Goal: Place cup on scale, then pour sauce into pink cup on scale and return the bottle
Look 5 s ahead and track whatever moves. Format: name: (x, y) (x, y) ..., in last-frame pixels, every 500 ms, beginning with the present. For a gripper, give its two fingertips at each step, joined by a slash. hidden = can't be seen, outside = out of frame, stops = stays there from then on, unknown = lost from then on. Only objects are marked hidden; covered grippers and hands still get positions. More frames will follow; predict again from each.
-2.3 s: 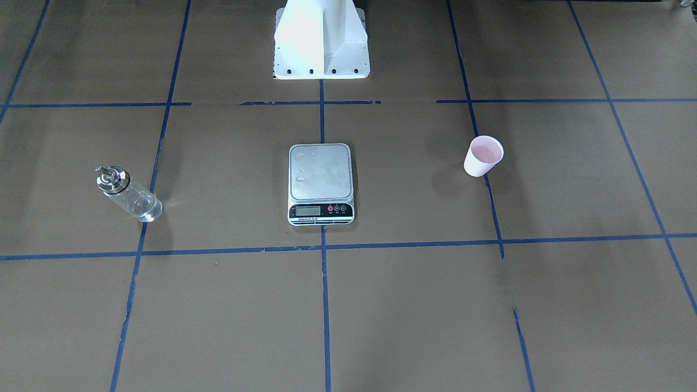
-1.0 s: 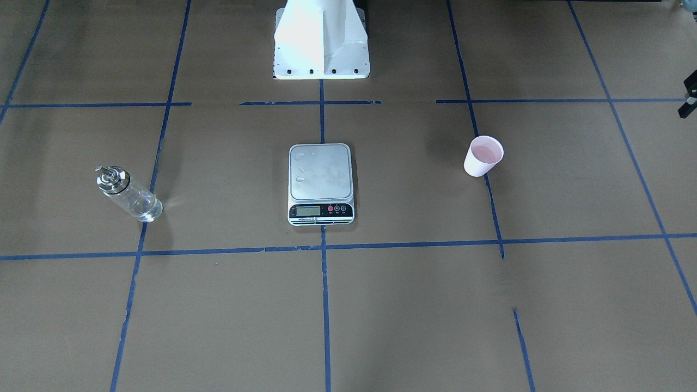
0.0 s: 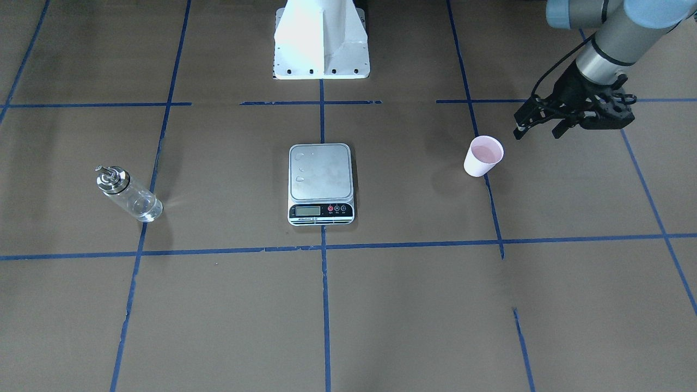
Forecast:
pink cup: (482, 157) (482, 157) (482, 156) (475, 149) (460, 145) (409, 149) (358, 154) (324, 156) (316, 156) stops
robot's left gripper: (554, 136)/(518, 136) (529, 149)/(496, 152) (516, 147)/(485, 149) (504, 149)/(486, 150) (484, 135)/(483, 135) (438, 127)/(437, 127) (368, 138)/(367, 138) (340, 148)/(339, 148) (331, 146)/(330, 146) (336, 141)/(324, 145) (351, 131)/(313, 140)
robot's right gripper: outside outside outside outside outside outside outside (13, 93)/outside (41, 82)/outside (47, 83)/outside (70, 98)/(23, 102)

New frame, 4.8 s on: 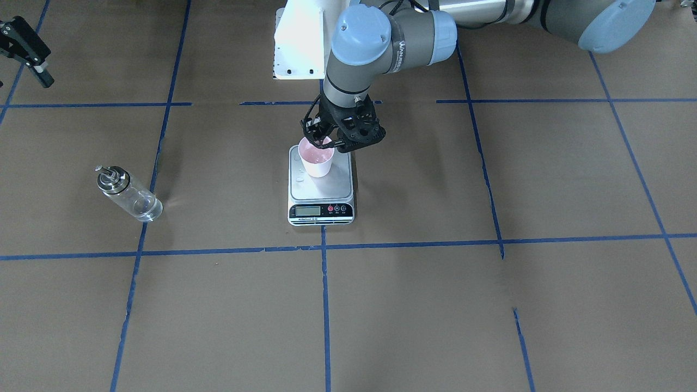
clear glass bottle with metal spout: (131, 195) (131, 195) (131, 195) (131, 195) (131, 195) (131, 195) (131, 195) (131, 195) (134, 197) (139, 195) (148, 185)
robot's left gripper: (345, 134)/(314, 142) (370, 122)/(330, 128) (420, 112)/(378, 113) (480, 111)/(435, 110) (531, 119)/(483, 117) (545, 118)/(496, 116) (545, 118)/(496, 117) (546, 117)/(497, 116) (546, 116)/(497, 115) (546, 114)/(497, 112) (561, 109)/(511, 108)
robot's right gripper: (62, 90)/(14, 93) (86, 113)/(42, 120) (131, 132)/(89, 137) (141, 157)/(100, 161) (150, 171)/(110, 175) (159, 179)/(117, 183) (154, 188)/(111, 191) (154, 194)/(110, 197) (155, 203)/(111, 206) (156, 214)/(124, 216) (170, 206)/(136, 210)

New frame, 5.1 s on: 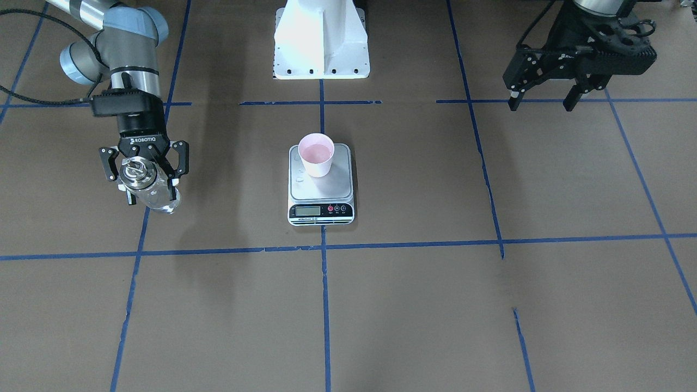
clear glass bottle with metal spout: (149, 184) (158, 166) (174, 155) (195, 150) (212, 146) (212, 149) (221, 149) (228, 149) (230, 145) stops
robot's left gripper: (564, 108)/(513, 108) (610, 109)/(554, 106) (693, 109)/(631, 101) outside outside outside outside outside outside stops
robot's right gripper: (171, 203)/(136, 207) (185, 182)/(145, 185) (203, 173)/(165, 174) (234, 160)/(203, 157) (231, 164)/(204, 156) (227, 169)/(204, 159) (234, 169)/(217, 158) (238, 169)/(227, 156) (234, 166)/(230, 152) (237, 163)/(236, 149) (236, 163)/(236, 148)

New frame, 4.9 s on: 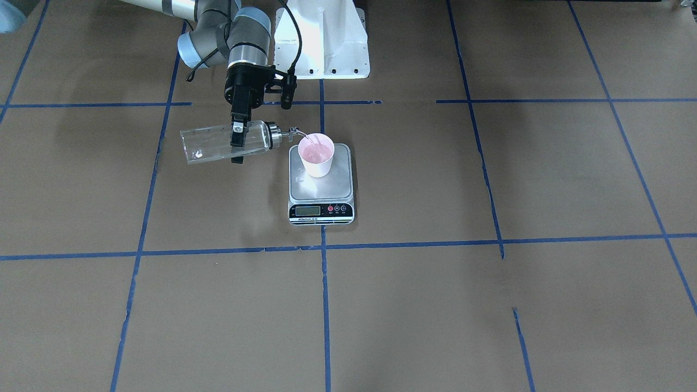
clear glass bottle with metal spout: (232, 140) (233, 139) (234, 137) (237, 133) (245, 130) (251, 125) (222, 141) (186, 161) (152, 180) (138, 189) (130, 196)
robot's right gripper: (236, 163)/(236, 148) (235, 162)/(236, 147) (238, 160)/(237, 145) (245, 155)/(237, 139) (258, 151)/(239, 138) (268, 142)/(239, 134) (257, 151)/(224, 151) (194, 182)/(159, 184) (164, 201)/(129, 202) (151, 211)/(119, 210) (142, 219)/(111, 218)

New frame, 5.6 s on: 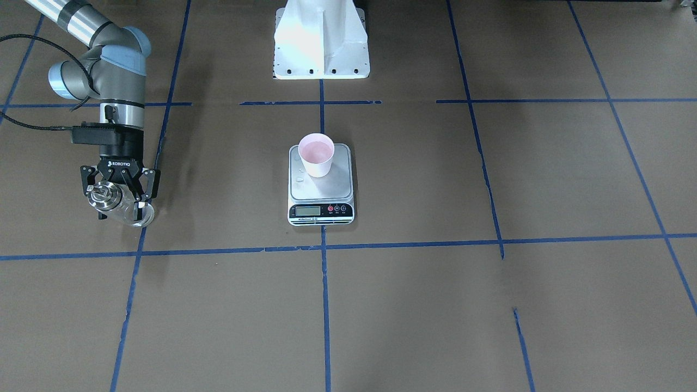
clear glass bottle with metal spout: (121, 204) (124, 202) (128, 201) (132, 199) stops
robot's right gripper: (136, 220)/(105, 218) (138, 218)/(107, 217) (144, 216)/(113, 215) (151, 212)/(107, 210) (155, 198)/(111, 198) (156, 167)/(113, 168) (144, 131)/(96, 131) (124, 114)/(68, 111) (76, 133)/(12, 133) outside outside

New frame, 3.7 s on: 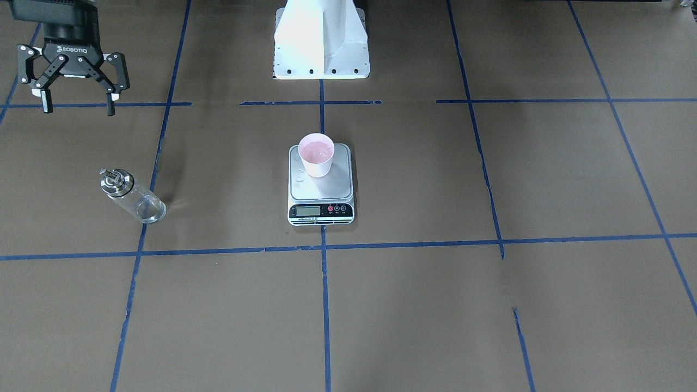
robot's right gripper: (110, 117)/(52, 114) (47, 149)/outside outside outside outside outside outside outside outside outside outside

